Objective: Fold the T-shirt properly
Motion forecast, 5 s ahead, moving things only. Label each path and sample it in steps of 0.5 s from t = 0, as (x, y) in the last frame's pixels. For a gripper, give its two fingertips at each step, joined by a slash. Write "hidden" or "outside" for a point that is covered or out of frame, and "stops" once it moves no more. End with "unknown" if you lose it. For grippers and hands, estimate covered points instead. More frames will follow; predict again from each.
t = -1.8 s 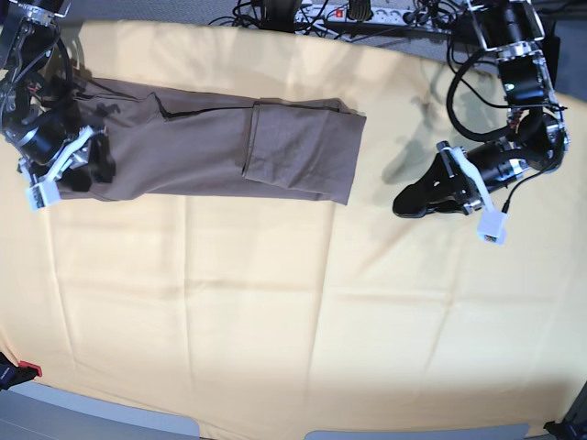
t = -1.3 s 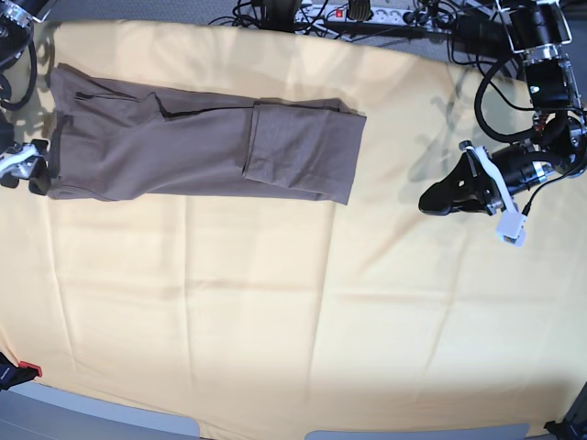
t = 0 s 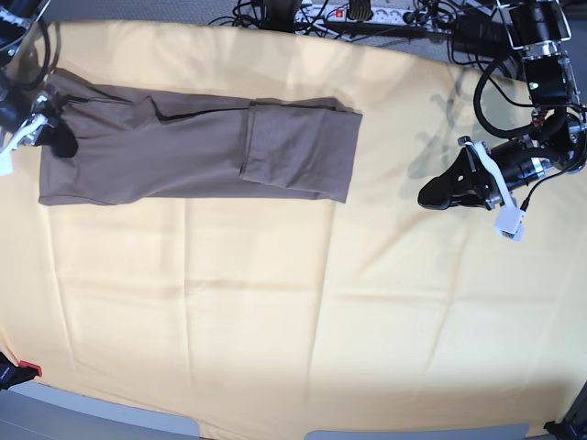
gray-brown T-shirt: (193, 146) (149, 155) (183, 158) (221, 163) (245, 160) (254, 158) (260, 157) stops
robot's right gripper: (66, 159)/(65, 159) (20, 179)/(18, 179) (112, 186)/(109, 188) (246, 191)/(243, 194) (325, 150)/(310, 171) (322, 133)/(294, 183) (295, 164)/(261, 202) (296, 181)/(274, 204) (307, 180)/(284, 207) (290, 191)/(260, 215) (300, 194)/(298, 196)

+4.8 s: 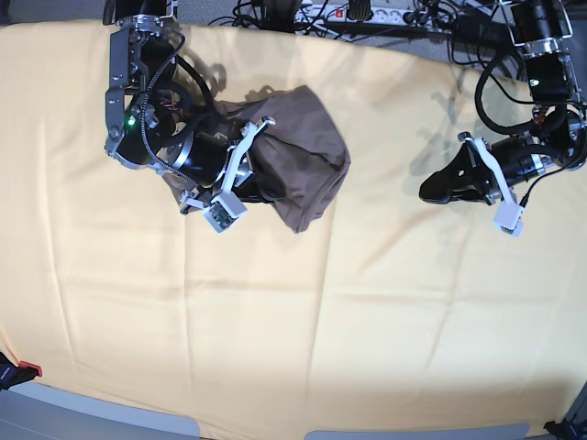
gray-brown T-shirt: (260, 157) (260, 153) (273, 147) (271, 135) (271, 135) (271, 135) (271, 135) (271, 135) (272, 137) (279, 147) (298, 156)
robot's left gripper: (425, 197)/(425, 196) (425, 196)/(425, 196) (424, 198)/(424, 197) (424, 198)/(424, 198) (424, 219)/(417, 210) (347, 200)/(329, 175) (331, 210)/(307, 195) (321, 210)/(303, 199) (313, 204)/(312, 204) (354, 228)/(354, 228) (383, 232)/(382, 232)
robot's right gripper: (285, 197)/(282, 199) (314, 146)/(312, 148) (356, 86)/(355, 89) (374, 72)/(357, 116) (232, 191)/(193, 217) (144, 184)/(105, 200) (147, 168)/(108, 184) (149, 169)/(110, 185) (152, 169)/(113, 185) (154, 168)/(115, 186) (162, 168)/(123, 187)

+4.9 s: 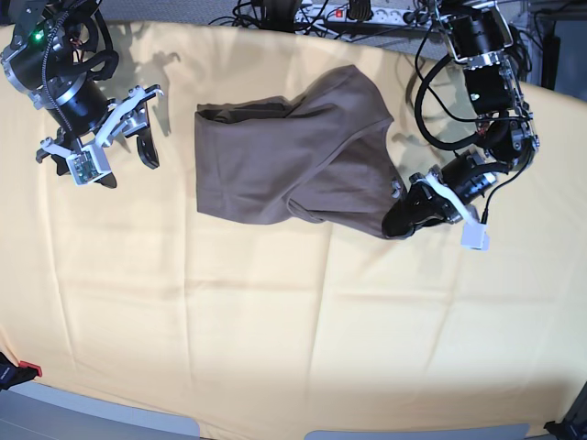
gray-brown T-shirt: (300, 157) (288, 151) (290, 156) (292, 161) (293, 164) (293, 164) (293, 164) (292, 168) (272, 178) (260, 188) (256, 194)
robot's left gripper: (390, 235)/(389, 234) (320, 200)/(306, 185) (395, 255)/(394, 254) (366, 219)/(352, 202) (435, 234)/(422, 223) (320, 150)/(320, 150) (261, 115)/(261, 114) (280, 115)/(280, 114) (305, 164)/(304, 164) (269, 219)/(269, 218) (296, 244)/(296, 243)
robot's right gripper: (159, 168)/(120, 186) (178, 169)/(140, 193) (188, 204)/(187, 205) (215, 180)/(189, 204) (215, 180)/(189, 205) (231, 239)/(230, 240) (235, 235)/(234, 236) (237, 211)/(236, 212) (233, 153)/(232, 155) (187, 138)/(186, 139) (213, 149)/(212, 150)

